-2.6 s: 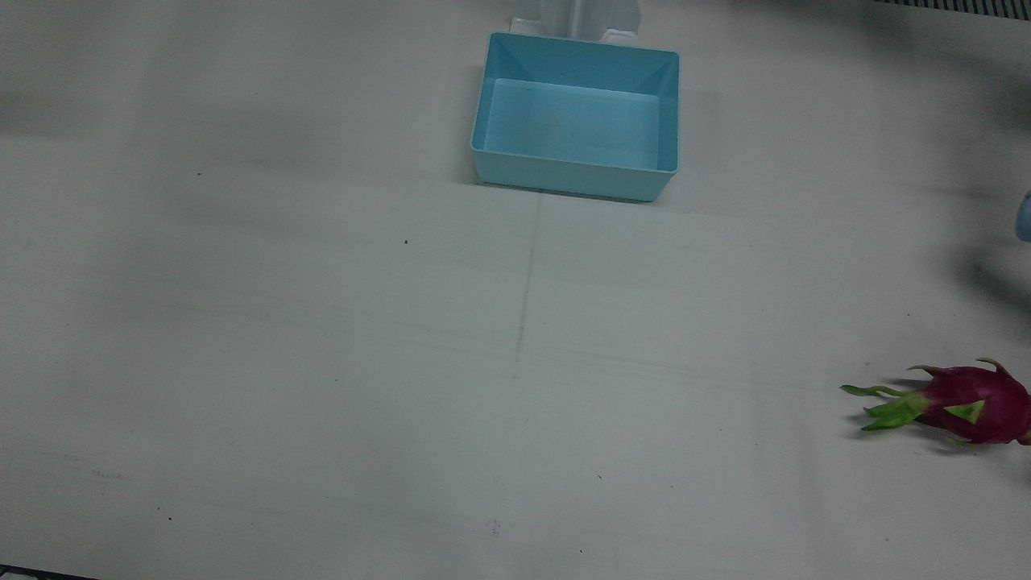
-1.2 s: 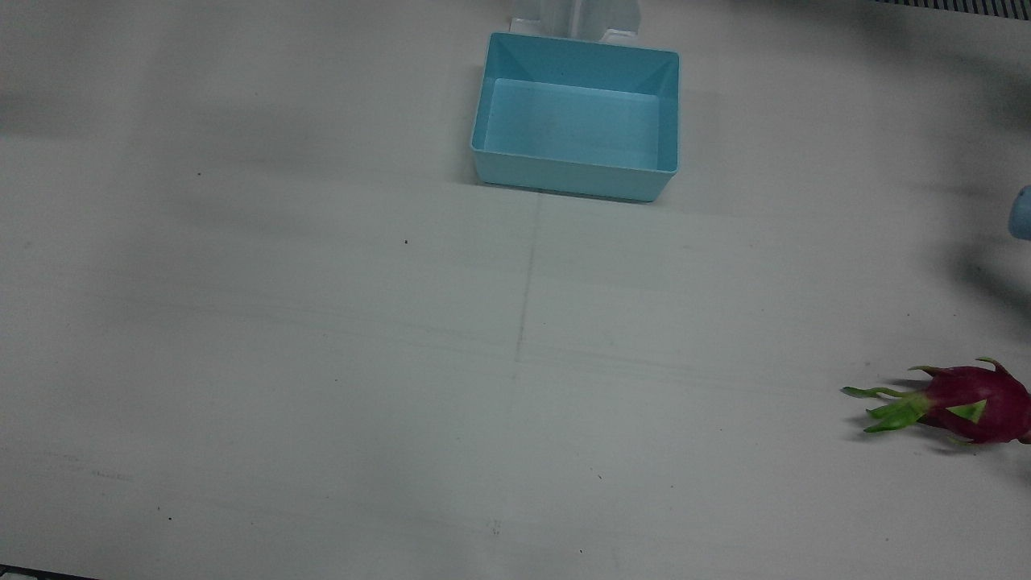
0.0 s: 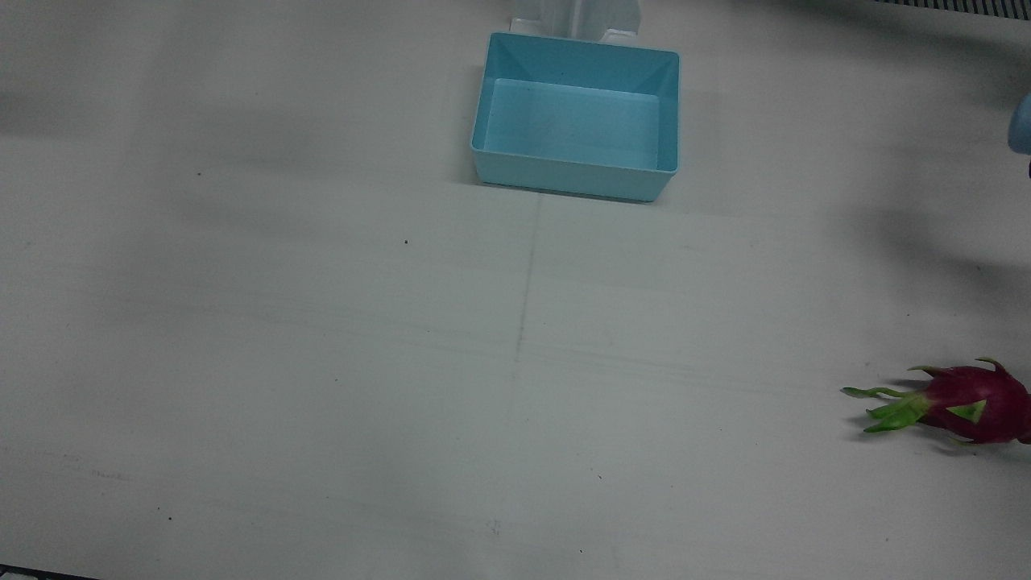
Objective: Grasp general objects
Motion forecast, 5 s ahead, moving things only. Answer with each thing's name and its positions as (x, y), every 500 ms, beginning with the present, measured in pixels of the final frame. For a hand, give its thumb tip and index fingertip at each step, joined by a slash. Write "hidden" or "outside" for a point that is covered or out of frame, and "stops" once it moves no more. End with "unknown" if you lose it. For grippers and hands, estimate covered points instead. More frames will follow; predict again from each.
pink dragon fruit: (962, 403) (962, 403) (962, 403) (962, 403) (962, 403) (962, 403) (970, 403) (981, 404) (991, 404) stops
five-fingered robot hand: outside outside (915, 324)/(1010, 498) (905, 326)/(991, 494) (893, 328)/(970, 490) (881, 330)/(949, 486) (884, 338)/(961, 491) (890, 346)/(978, 498) (896, 354)/(995, 503) (899, 356)/(993, 473) (902, 359)/(991, 461)

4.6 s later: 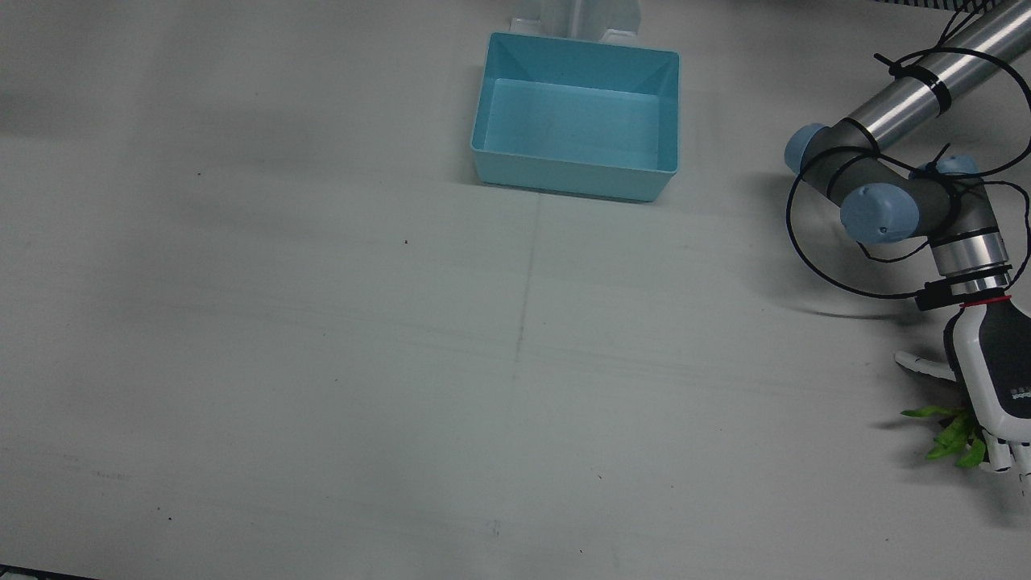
pink dragon fruit: (996, 404) (996, 399) (998, 394) (1006, 384) (983, 362) (947, 334) (911, 306) (859, 289) (799, 276) (751, 233) (702, 190)
five-fingered robot hand: (899, 356)/(992, 469) (902, 359)/(991, 459) (905, 365)/(990, 448) (907, 382)/(993, 420) (880, 364)/(968, 394) (842, 332)/(931, 369) (803, 300)/(895, 343) (757, 268)/(838, 325) (706, 235)/(771, 308) (677, 164)/(711, 251) (648, 94)/(650, 194)

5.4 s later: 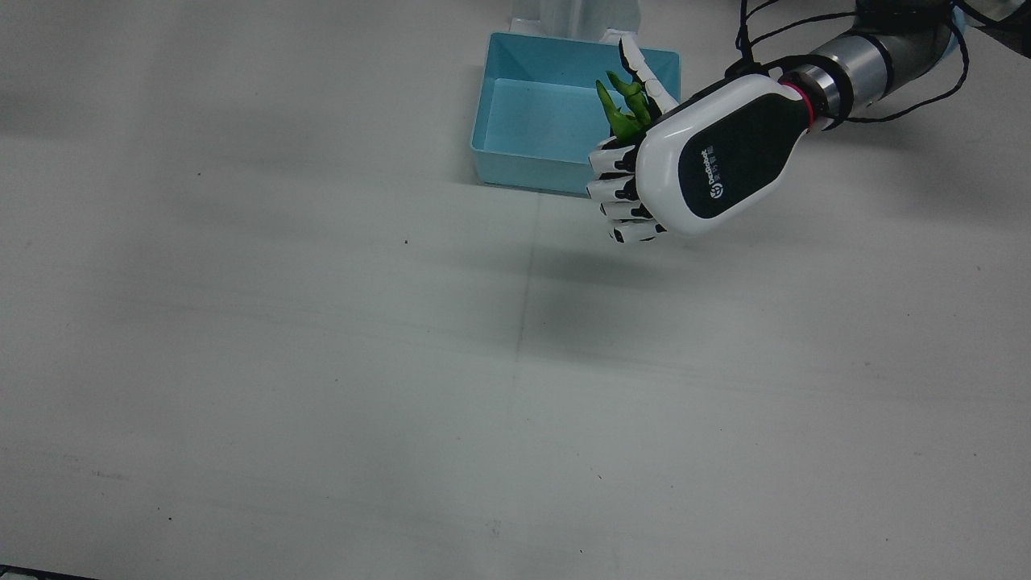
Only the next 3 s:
pink dragon fruit: (664, 156) (641, 126) (619, 95) (602, 75) (593, 69) (593, 77) (615, 119)
five-fingered robot hand: (625, 39)/(603, 150) (616, 24)/(578, 95) (608, 9)/(554, 40) (596, 0)/(536, 8) (581, 0)/(528, 8) (578, 0)/(512, 11) (604, 0)/(482, 20)

